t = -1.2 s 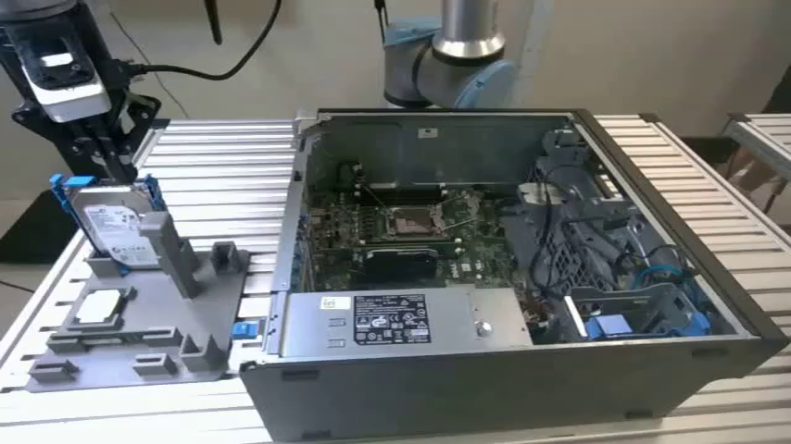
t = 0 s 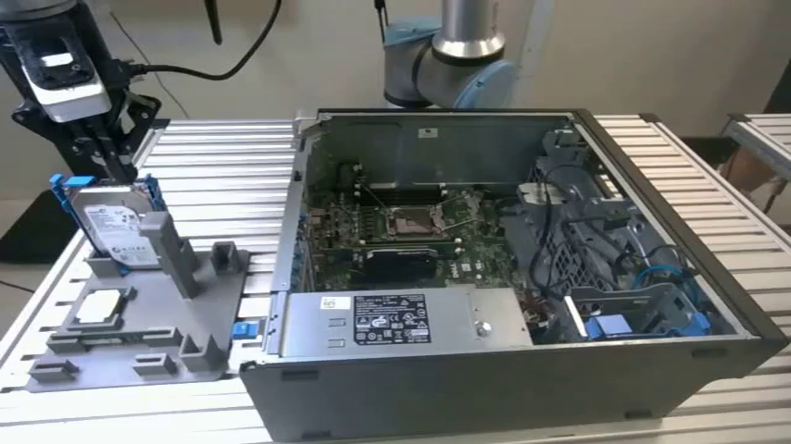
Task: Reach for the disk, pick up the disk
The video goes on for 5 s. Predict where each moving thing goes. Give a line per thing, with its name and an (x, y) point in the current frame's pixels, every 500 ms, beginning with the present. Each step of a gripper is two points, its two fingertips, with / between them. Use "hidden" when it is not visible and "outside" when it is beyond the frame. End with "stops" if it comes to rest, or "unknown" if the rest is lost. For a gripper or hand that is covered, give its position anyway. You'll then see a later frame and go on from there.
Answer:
gripper: (146, 191)/(146, 191) (146, 189)/(146, 189) (145, 179)/(145, 179) (131, 177)/(131, 177) (112, 178)/(112, 178) (95, 178)/(95, 178) (81, 176)/(81, 176) (73, 175)/(73, 175) stops

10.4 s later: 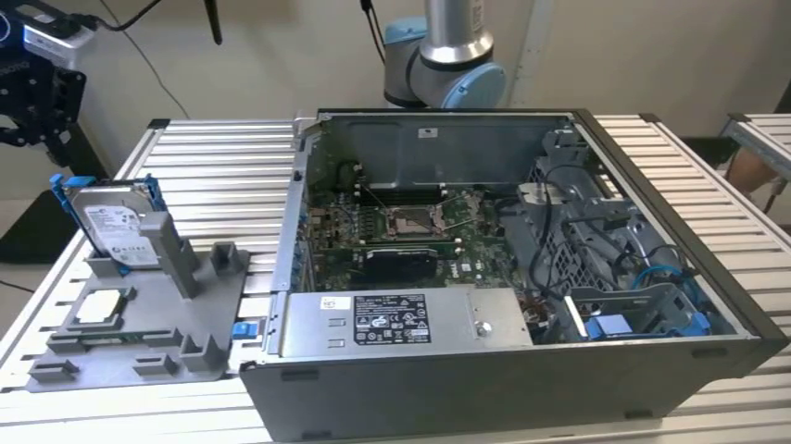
gripper: (73, 176)/(73, 176) (73, 176)/(73, 176) (73, 176)/(73, 176) (73, 175)/(73, 175) (73, 175)/(73, 175) (73, 175)/(73, 175) (73, 176)/(73, 176) (73, 176)/(73, 176) (75, 176)/(75, 176) (76, 177)/(76, 177) (83, 144)/(57, 195)

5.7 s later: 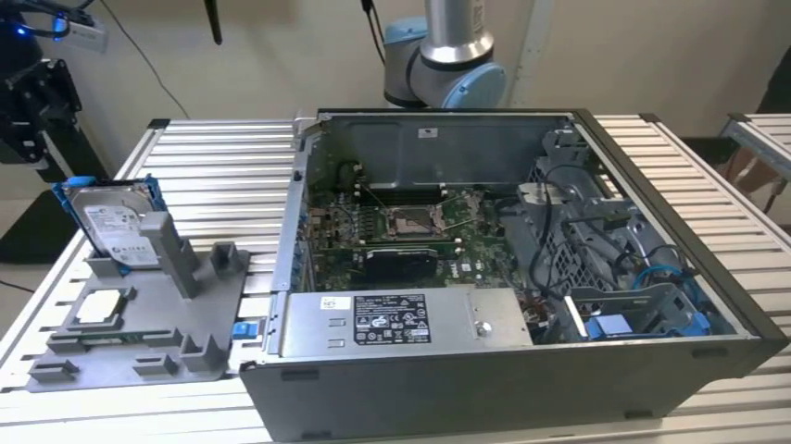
gripper: (85, 148)/(59, 199) (89, 155)/(64, 205) (92, 161)/(69, 211) (96, 167)/(74, 217) (100, 173)/(79, 222) (103, 178)/(83, 228) (106, 184)/(87, 233) (109, 189)/(91, 238) (113, 194)/(96, 243) (116, 199)/(99, 248) (119, 203)/(102, 252)

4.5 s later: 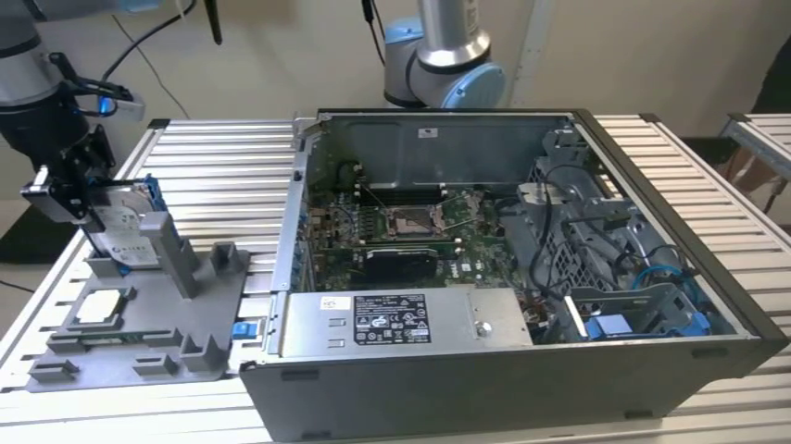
gripper: (116, 199)/(99, 248) (119, 203)/(102, 252) (119, 204)/(103, 253) (118, 202)/(102, 251) (118, 201)/(101, 250) (117, 202)/(101, 251) (117, 204)/(101, 254) (119, 203)/(103, 253) (119, 205)/(103, 255) (119, 205)/(103, 255) (116, 236)/(116, 236)

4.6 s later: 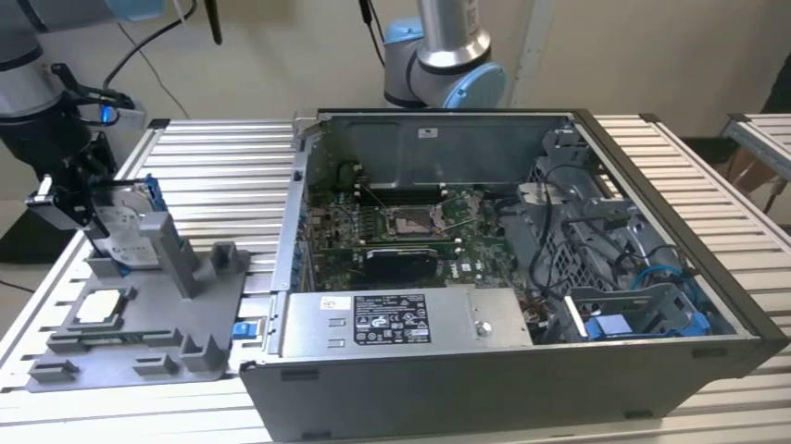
gripper: (119, 205)/(103, 255) (116, 236)/(116, 236) stops

